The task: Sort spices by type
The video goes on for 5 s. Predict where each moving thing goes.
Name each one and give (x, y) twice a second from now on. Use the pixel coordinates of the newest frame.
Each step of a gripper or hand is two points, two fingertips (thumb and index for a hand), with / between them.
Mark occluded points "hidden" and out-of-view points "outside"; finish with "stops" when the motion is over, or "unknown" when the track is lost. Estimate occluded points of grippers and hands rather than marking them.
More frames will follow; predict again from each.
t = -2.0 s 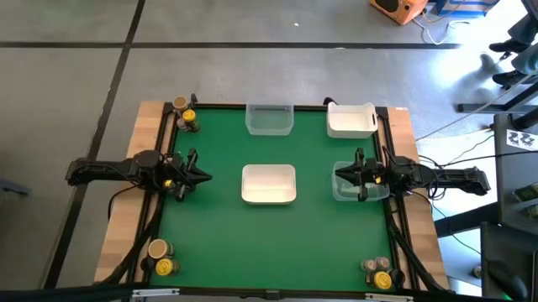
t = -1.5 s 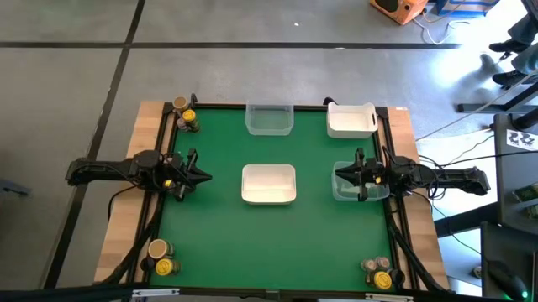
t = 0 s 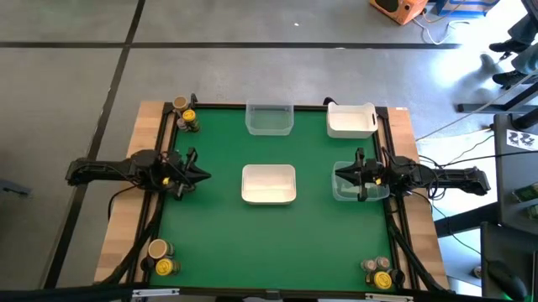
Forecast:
robot's left gripper: (211, 176)/(211, 176) (205, 164)/(205, 164) (209, 156)/(209, 156) (215, 156)/(215, 156) (215, 151)/(215, 153) (210, 138)/(211, 153) (195, 153)/(198, 166) (188, 162)/(190, 176) (184, 170)/(186, 183) stops
robot's right gripper: (335, 174)/(335, 172) (339, 167)/(339, 165) (344, 157)/(344, 155) (328, 153)/(328, 151) (312, 154)/(313, 152) stops

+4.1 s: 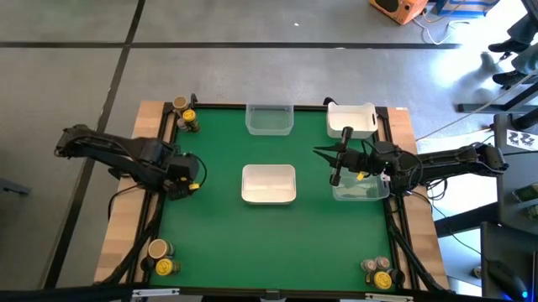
yellow-capped spice jar: (187, 181) (187, 181) (187, 181) (187, 181) hidden hidden hidden (255, 107) stops
robot's left gripper: (184, 170)/(186, 183) (183, 172)/(185, 185) (184, 172)/(187, 186) (186, 176)/(189, 189) (189, 179)/(191, 189) (203, 161)/(206, 173) (228, 133)/(232, 146) (247, 106)/(251, 118) (251, 97)/(255, 107) (252, 100)/(256, 109) (252, 106)/(256, 115)
robot's right gripper: (313, 150)/(313, 148) (313, 150)/(313, 148) (313, 150)/(313, 148) (313, 150)/(313, 148) (313, 150)/(313, 148) (315, 146)/(316, 144) (318, 138)/(319, 136) (321, 123)/(322, 121) (323, 115)/(325, 113) stops

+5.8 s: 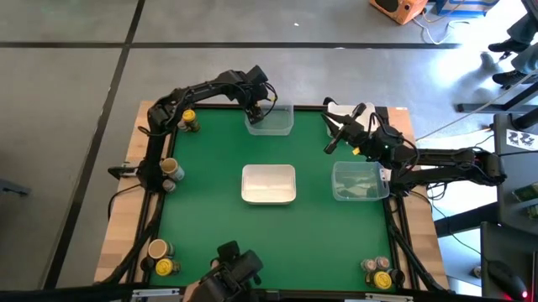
robot's left gripper: (252, 104)/(256, 113) (251, 103)/(255, 112) (249, 102)/(254, 112) (245, 94)/(252, 107) (222, 89)/(230, 103) (200, 96)/(211, 108) (196, 104)/(206, 117) (188, 110)/(200, 121) (187, 107)/(198, 117) (189, 112)/(201, 122) (191, 116)/(202, 125)

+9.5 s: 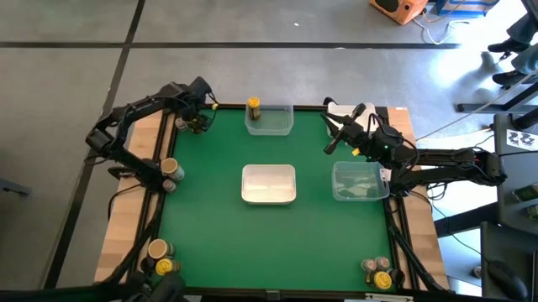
yellow-capped spice jar: (194, 122) (195, 122) hidden hidden hidden hidden hidden (281, 112) stops
human hand on the left: outside outside outside outside (222, 300)/(215, 288) (239, 292)/(238, 274) (247, 288)/(247, 269) (250, 286)/(250, 267) (248, 286)/(248, 267) outside outside
robot's left gripper: (186, 115)/(199, 123) (191, 117)/(202, 125) (198, 113)/(205, 120) (223, 95)/(230, 103) (252, 93)/(258, 102) (273, 93)/(278, 102) (278, 105)/(283, 113) (280, 103)/(286, 113) (271, 98)/(278, 109) (239, 102)/(247, 115) (233, 118)/(240, 134)

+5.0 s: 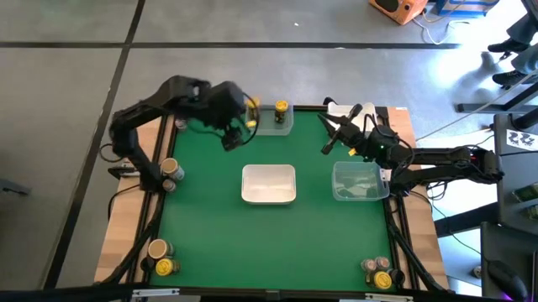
robot's left gripper: (233, 118)/(240, 134) (224, 157)/(229, 176) (209, 196)/(216, 214) (196, 226)/(206, 240) (173, 261)/(188, 270) (161, 278)/(175, 288) (159, 272)/(161, 274) (163, 269)/(163, 270) (168, 266)/(169, 266) (178, 263)/(178, 263) (166, 268)/(167, 268)
robot's right gripper: (318, 114)/(319, 112) (316, 116)/(317, 114) (314, 120)/(315, 118) (313, 120)/(314, 118) stops

